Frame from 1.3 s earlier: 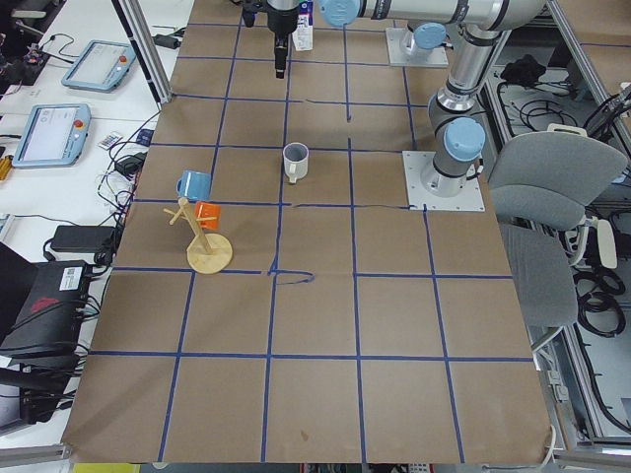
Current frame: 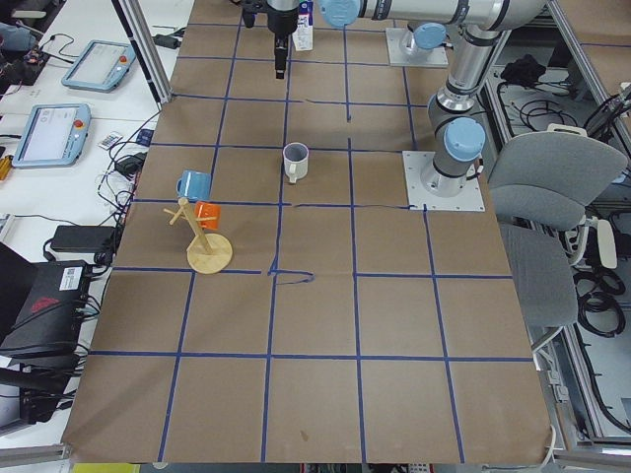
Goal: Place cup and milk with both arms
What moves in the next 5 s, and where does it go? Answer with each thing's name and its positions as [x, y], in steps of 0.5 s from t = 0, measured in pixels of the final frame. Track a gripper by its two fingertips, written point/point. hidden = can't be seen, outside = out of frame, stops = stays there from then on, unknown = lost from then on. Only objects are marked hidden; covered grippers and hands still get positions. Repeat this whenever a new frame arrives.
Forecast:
white mug: [296, 163] [296, 163] [296, 163] [296, 163] [296, 163] [294, 163] [293, 164] [289, 149] [285, 120] [299, 94] [305, 88]
left gripper: [280, 78]/[280, 73] [280, 78]/[280, 73] [281, 91]/[281, 86] [284, 114]/[284, 108] [286, 136]/[286, 130] [288, 144]/[288, 138] [289, 152]/[289, 147] [287, 140]/[287, 135] [283, 110]/[283, 106] [297, 84]/[297, 80] [302, 78]/[302, 74]

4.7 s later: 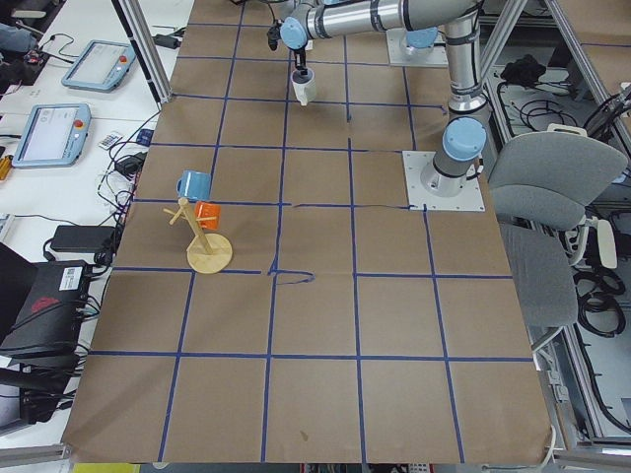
blue and white milk carton: [302, 27] hidden hidden hidden [290, 42] [294, 53] [297, 60] stops
right gripper: outside outside outside outside [286, 25]/[286, 19] [291, 36]/[291, 30] [295, 42]/[295, 36] [296, 40]/[296, 34] [297, 39]/[297, 32] outside outside

